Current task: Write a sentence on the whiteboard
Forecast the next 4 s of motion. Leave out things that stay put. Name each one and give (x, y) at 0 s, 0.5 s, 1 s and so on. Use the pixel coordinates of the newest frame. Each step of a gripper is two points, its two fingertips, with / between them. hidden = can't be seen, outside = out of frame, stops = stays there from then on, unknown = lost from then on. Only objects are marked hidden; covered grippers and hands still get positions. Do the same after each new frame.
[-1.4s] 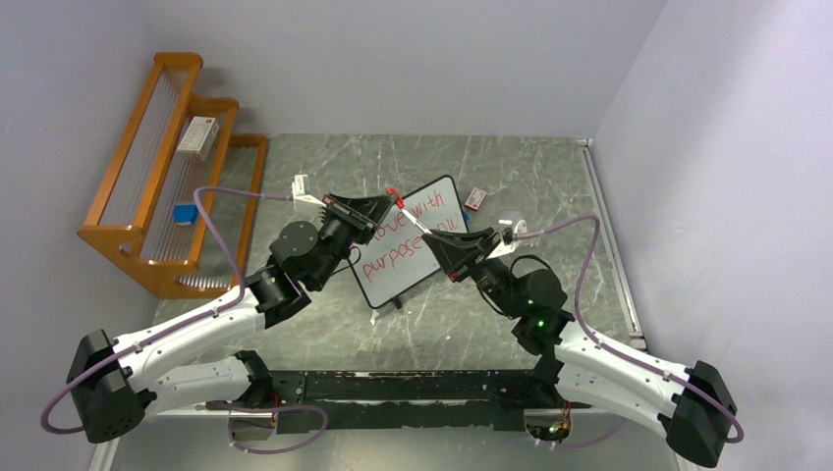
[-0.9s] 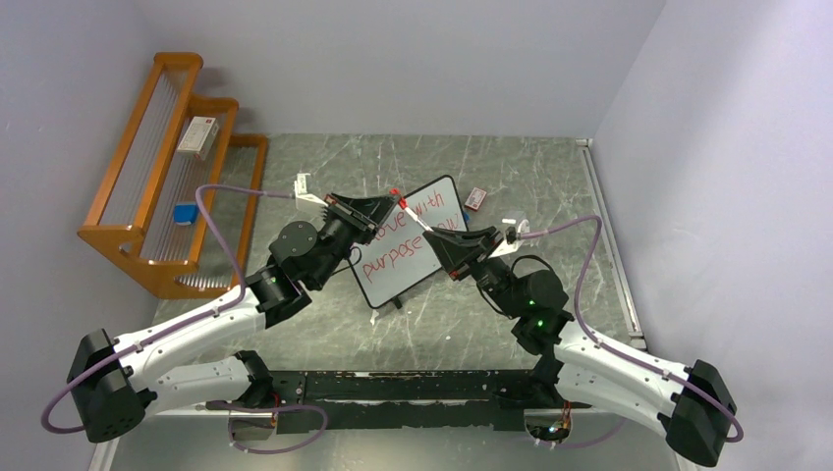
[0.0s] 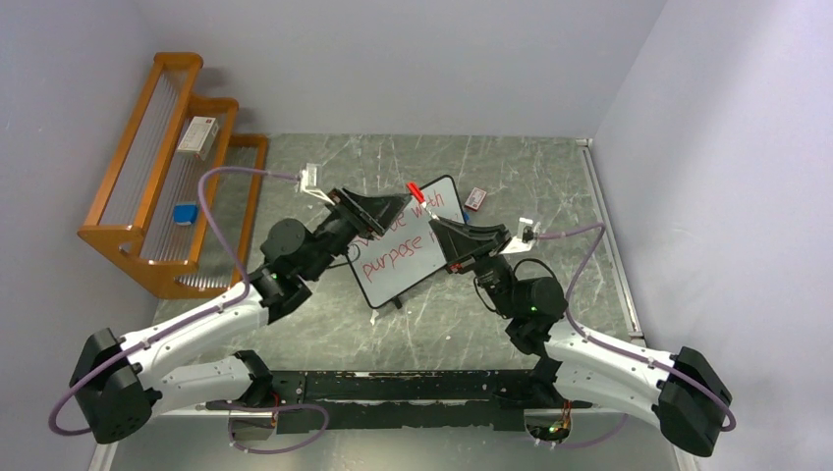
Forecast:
white marker pen: (432, 216) (430, 222) (426, 223) (415, 223) (408, 226) (446, 211) hidden hidden (493, 310)
red marker cap: (415, 191) (416, 204) (413, 206) (400, 207) (392, 213) (435, 196) hidden hidden (491, 323)
robot's left gripper: (400, 196)/(409, 195) (411, 188)/(418, 193) (417, 194)/(417, 194) (404, 194)/(404, 195) (396, 202)/(396, 202) (365, 194)/(377, 193) (292, 215)/(326, 215) (263, 239)/(300, 240) (243, 250)/(283, 250)
robot's right gripper: (434, 218)/(436, 216) (430, 224)/(432, 222) (429, 226)/(430, 224) (416, 223)/(417, 221) (411, 227)/(412, 226) (445, 209)/(448, 209) (490, 248)/(493, 248) (496, 286)/(501, 288) (488, 271)/(520, 288)

